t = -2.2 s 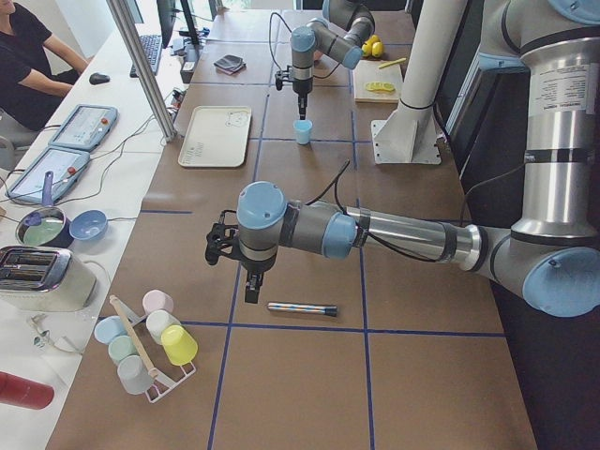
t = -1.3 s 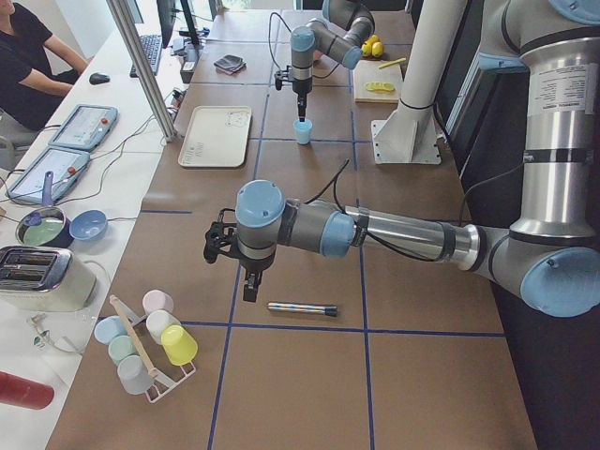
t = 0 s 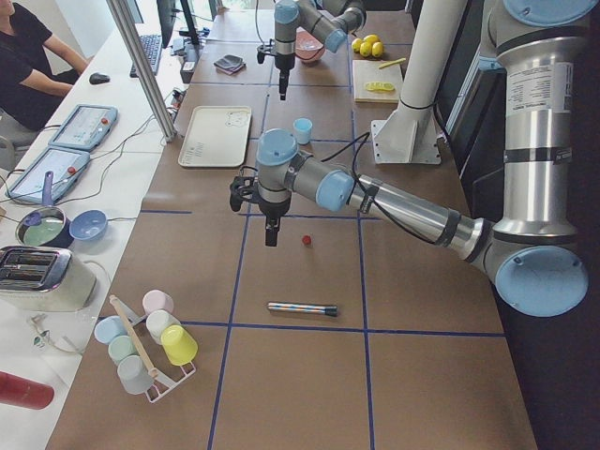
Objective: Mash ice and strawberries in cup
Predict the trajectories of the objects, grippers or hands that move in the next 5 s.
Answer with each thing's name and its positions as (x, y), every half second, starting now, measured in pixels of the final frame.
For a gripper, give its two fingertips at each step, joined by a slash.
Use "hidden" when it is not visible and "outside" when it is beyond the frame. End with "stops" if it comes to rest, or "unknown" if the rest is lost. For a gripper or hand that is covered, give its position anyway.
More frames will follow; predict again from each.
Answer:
red strawberry: (307, 240) (307, 240) (307, 240) (307, 240) (307, 240) (308, 235) (309, 229) (310, 223) (302, 173) (300, 142) (300, 118)
robot's left gripper: (271, 246)/(274, 218) (296, 223)/(295, 200) (300, 234)/(300, 212) (304, 245)/(303, 224) (307, 248)/(307, 228) (307, 246)/(306, 233) (307, 243)/(307, 236) (310, 226)/(310, 219) (302, 178)/(302, 172) (300, 134)/(299, 129) (302, 120)/(300, 114)
robot's right gripper: (285, 102)/(287, 90) (276, 67)/(276, 56) (278, 38)/(275, 28) (280, 29)/(277, 20) (280, 29)/(277, 19) (280, 29)/(277, 19) (280, 29)/(277, 19) (281, 28)/(278, 18) (283, 22)/(280, 12) (286, 18)/(283, 9) (287, 18)/(284, 10)

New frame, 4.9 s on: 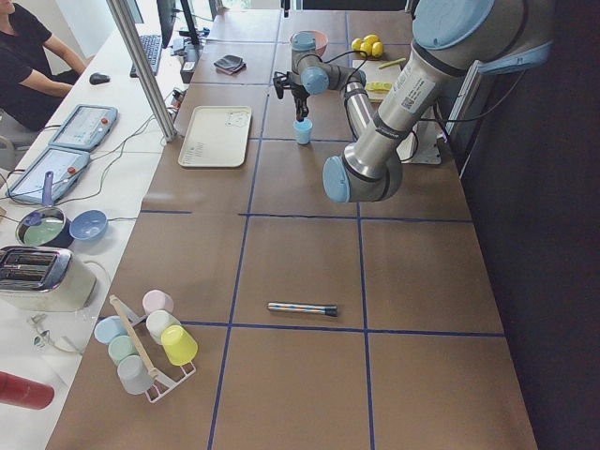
robot's left gripper: (301, 121)/(299, 116) (303, 119)/(301, 114) (303, 119)/(302, 113) (304, 121)/(301, 109) (303, 128)/(301, 112) (295, 149)/(296, 132) (285, 184)/(290, 166) (284, 235)/(290, 212) (285, 289)/(290, 263) (286, 309)/(290, 282) (284, 315)/(286, 288)
robot's right gripper: (287, 18)/(284, 10) (287, 18)/(284, 9) (287, 18)/(284, 9) (287, 18)/(284, 10) (289, 18)/(286, 9) (294, 17)/(291, 9) (296, 12)/(293, 7) (296, 8)/(295, 3) stops

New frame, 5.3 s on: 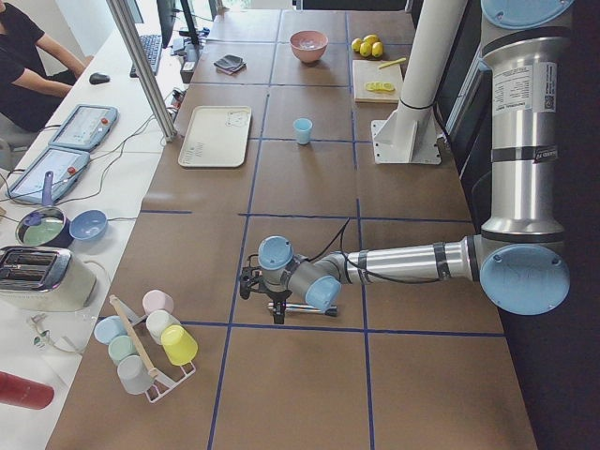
steel muddler with black tip: (303, 308) (303, 308) (303, 308) (303, 308) (301, 306) (298, 285) (285, 238) (266, 183) (268, 134) (270, 117) (271, 105)
robot's left gripper: (281, 318)/(283, 291) (281, 315)/(284, 288) (284, 316)/(287, 289) (284, 318)/(287, 293) (284, 314)/(285, 303) (282, 298)/(283, 290) (267, 237)/(269, 230) (243, 177)/(247, 171) (252, 126)/(256, 121) (256, 89)/(260, 83) (262, 79)/(266, 73)

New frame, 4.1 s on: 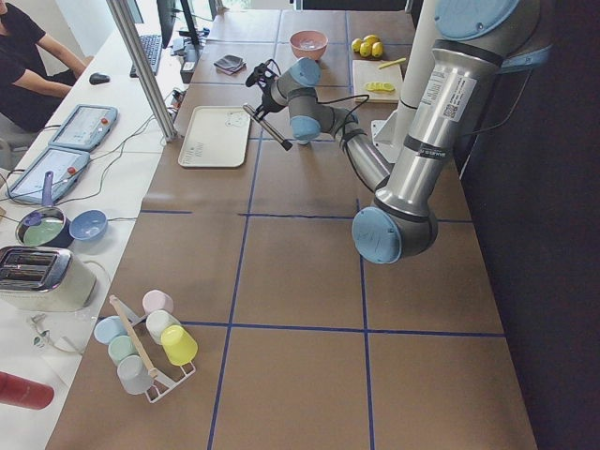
steel muddler with black tip: (268, 127) (270, 115) (271, 103) (273, 94) (277, 96) (284, 97) (291, 98) (297, 100) (297, 104) stops
robot's left gripper: (253, 119)/(257, 114) (257, 86)/(262, 80) (262, 81)/(267, 74) (268, 86)/(273, 80) (267, 84)/(272, 79) (280, 85)/(285, 80) (289, 85)/(294, 81) (290, 88)/(294, 84) (290, 94)/(294, 89) (290, 97)/(294, 93) (290, 100)/(294, 95)

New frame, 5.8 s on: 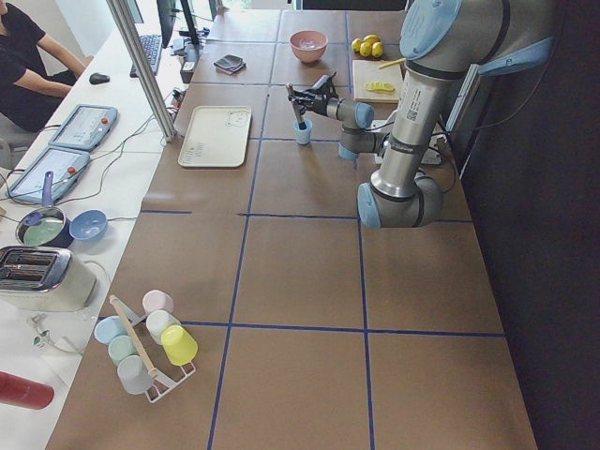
steel muddler with black tip: (296, 108) (291, 90) (279, 93) (265, 98) (264, 120) (271, 151) (287, 200) (297, 239) (302, 271) (297, 290) (286, 299)
robot's left gripper: (289, 95)/(293, 90) (284, 79)/(288, 74) (267, 70)/(272, 65) (248, 83)/(253, 77) (247, 114)/(250, 107) (252, 152)/(252, 144) (270, 205)/(269, 197) (279, 251)/(280, 244) (285, 282)/(287, 274) (279, 296)/(280, 288) (268, 303)/(270, 295)

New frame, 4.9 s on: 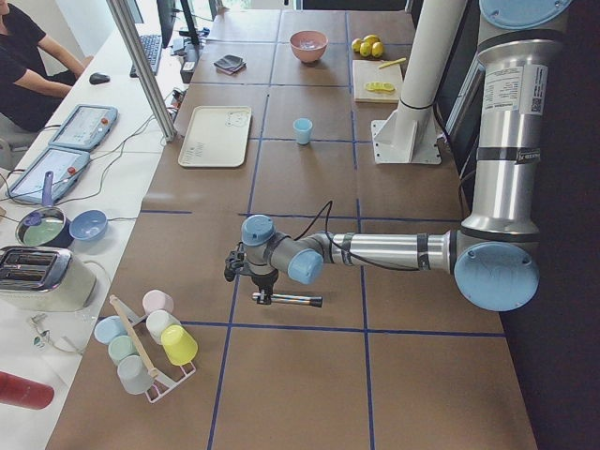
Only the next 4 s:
robot's left gripper: (269, 302)/(270, 295) (264, 308)/(266, 301) (261, 308)/(263, 301) (261, 308)/(263, 300) (258, 314)/(264, 289) (253, 318)/(261, 292) (235, 322)/(247, 294) (244, 323)/(252, 290) (247, 330)/(253, 296)

